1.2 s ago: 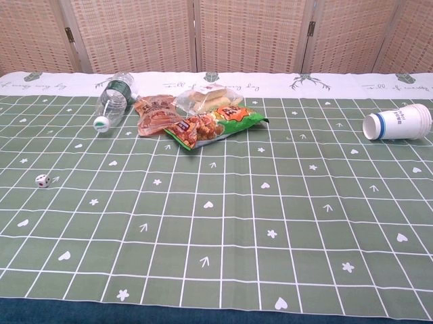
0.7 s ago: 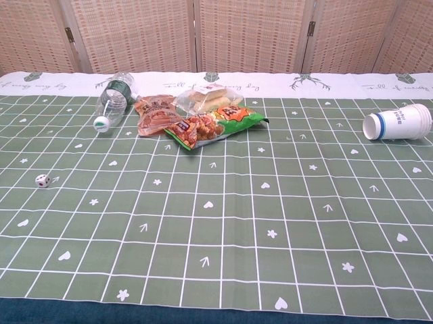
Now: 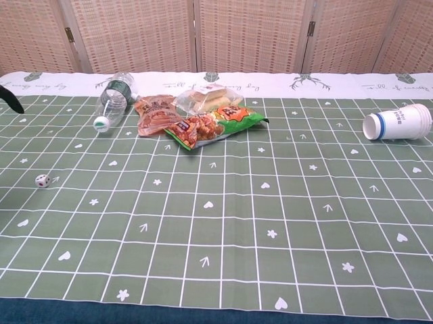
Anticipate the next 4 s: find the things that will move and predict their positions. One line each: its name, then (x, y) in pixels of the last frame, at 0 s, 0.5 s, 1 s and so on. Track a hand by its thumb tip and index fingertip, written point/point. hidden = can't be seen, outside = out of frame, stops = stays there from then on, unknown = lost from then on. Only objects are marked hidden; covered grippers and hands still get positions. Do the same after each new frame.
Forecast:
small white die: (43, 181) (43, 181) (43, 181) (45, 180) (55, 170) (92, 130) (140, 100) (124, 138) (106, 144)
robot hand: (0, 146)/(22, 112) (35, 176)/(51, 153) (42, 186)/(50, 169) (42, 185)/(47, 172) (51, 175)/(57, 163) (83, 132)/(91, 104) (115, 90)/(125, 32) (83, 115)/(94, 38) outside

